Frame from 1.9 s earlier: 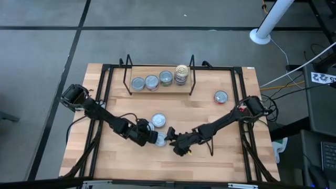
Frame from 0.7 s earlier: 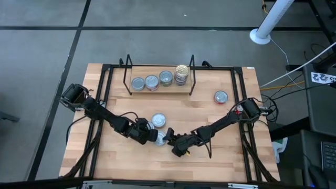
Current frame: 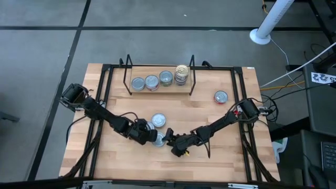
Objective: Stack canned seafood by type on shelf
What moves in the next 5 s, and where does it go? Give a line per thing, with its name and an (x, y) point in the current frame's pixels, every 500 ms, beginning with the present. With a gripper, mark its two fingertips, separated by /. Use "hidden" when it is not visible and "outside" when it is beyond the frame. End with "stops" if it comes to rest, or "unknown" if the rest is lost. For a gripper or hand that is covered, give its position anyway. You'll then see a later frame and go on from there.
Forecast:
short silver-top can: (159, 139) (159, 139) (159, 140) (159, 140) (160, 140) (160, 140) (160, 141) (159, 140) (159, 139) (157, 134) (151, 121)
robot's left gripper: (151, 139)/(151, 139) (151, 139)/(151, 139) (152, 139)/(152, 139) (153, 139)/(153, 139) (154, 138)/(154, 138) (154, 138)/(154, 138) (154, 138)/(154, 138) (153, 139)/(154, 139) (151, 141)/(155, 142) (149, 138)/(151, 141) (148, 126)/(148, 130)
robot's right gripper: (166, 143)/(162, 139) (166, 142)/(161, 137) (166, 142)/(162, 137) (167, 142)/(162, 138) (167, 142)/(162, 137) (166, 142)/(162, 137) (164, 141)/(161, 137) (164, 138)/(162, 136) (164, 137)/(162, 135) (164, 133)/(162, 131) (157, 122)/(156, 120)

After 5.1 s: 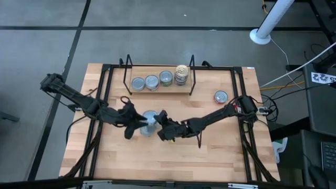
short silver-top can: (150, 118) (150, 101) (151, 96) (151, 96) (151, 95) (152, 94) (151, 94) (149, 94) (148, 94) (143, 88) (139, 85)
robot's left gripper: (148, 121)/(148, 126) (147, 111)/(148, 117) (149, 102)/(150, 108) (149, 97)/(151, 102) (149, 95)/(151, 101) (150, 95)/(151, 104) (149, 95)/(149, 104) (147, 92)/(148, 100) (148, 94)/(148, 99) (144, 91)/(144, 95) (139, 83)/(139, 88)
robot's right gripper: (157, 119)/(155, 117) (158, 102)/(156, 98) (158, 98)/(157, 94) (159, 98)/(157, 94) (159, 99)/(157, 95) (159, 97)/(157, 93) (157, 97)/(156, 93) (154, 98)/(153, 93) (154, 98)/(152, 92) (156, 94)/(155, 86) (171, 96)/(171, 87)

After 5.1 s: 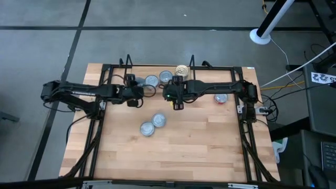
robot's left gripper: (139, 83)/(139, 88) (138, 83)/(138, 87) (137, 82)/(137, 86) (139, 82)/(138, 89) (139, 82)/(139, 89) (141, 82)/(140, 89) (140, 82)/(140, 90) (146, 87)/(146, 95) (151, 112)/(152, 120) (151, 134)/(152, 143) (151, 132)/(152, 141)
robot's right gripper: (173, 97)/(173, 88) (180, 99)/(179, 91) (183, 100)/(185, 92) (182, 101)/(183, 93) (181, 103)/(182, 95) (181, 103)/(182, 95) (181, 103)/(182, 95) (181, 107)/(181, 99) (178, 115)/(176, 107) (171, 123)/(168, 115) (169, 124)/(165, 115)

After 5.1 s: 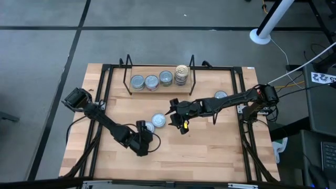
short silver-top can: (148, 129) (148, 129) (148, 128) (149, 127) (149, 125) (150, 124) (152, 123) stops
robot's left gripper: (151, 132)/(151, 141) (149, 132)/(149, 138) (148, 132)/(148, 136) (149, 133)/(149, 134) (150, 132)/(150, 132) (152, 128)/(152, 128) (154, 126)/(154, 126) (154, 126)/(154, 126) (154, 127)/(154, 127) (156, 126)/(158, 132) (153, 124)/(153, 133)
robot's right gripper: (169, 124)/(165, 115) (169, 124)/(165, 115) (169, 124)/(165, 115) (168, 127)/(165, 119) (163, 132)/(159, 124) (160, 131)/(157, 124) (159, 130)/(156, 123) (157, 128)/(155, 121) stops

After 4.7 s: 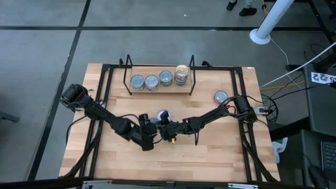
short silver-top can: (153, 124) (152, 124) (151, 124) (151, 124) (151, 123) (146, 110) (140, 93) (137, 82) (137, 81) stops
robot's left gripper: (156, 126)/(157, 134) (153, 124)/(153, 133) (149, 122)/(149, 130) (150, 123)/(149, 128) (149, 123)/(149, 128) (147, 113)/(147, 118) (140, 91)/(140, 95) (137, 83)/(138, 87) (137, 80)/(138, 84) stops
robot's right gripper: (157, 126)/(156, 123) (155, 126)/(154, 122) (154, 127)/(153, 122) (155, 127)/(154, 122) (156, 127)/(155, 120) (163, 120)/(161, 111) (166, 118)/(165, 108) (166, 118)/(165, 109) (166, 119)/(165, 109) stops

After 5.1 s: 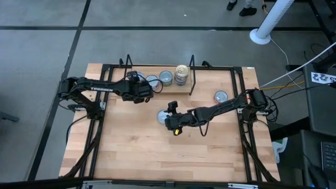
robot's left gripper: (138, 80)/(139, 85) (135, 80)/(136, 88) (136, 79)/(137, 87) (138, 81)/(140, 88) (155, 99)/(158, 107) (162, 118)/(162, 126) (162, 120)/(162, 126) (162, 120)/(162, 122) (162, 121)/(162, 121) stops
robot's right gripper: (166, 121)/(164, 112) (166, 121)/(164, 112) (166, 121)/(164, 112) (168, 122)/(166, 112) (175, 121)/(172, 112) (178, 123)/(174, 114) (176, 125)/(172, 116) (176, 126)/(172, 116) (170, 126)/(167, 117) (169, 125)/(166, 116) (166, 123)/(164, 114)

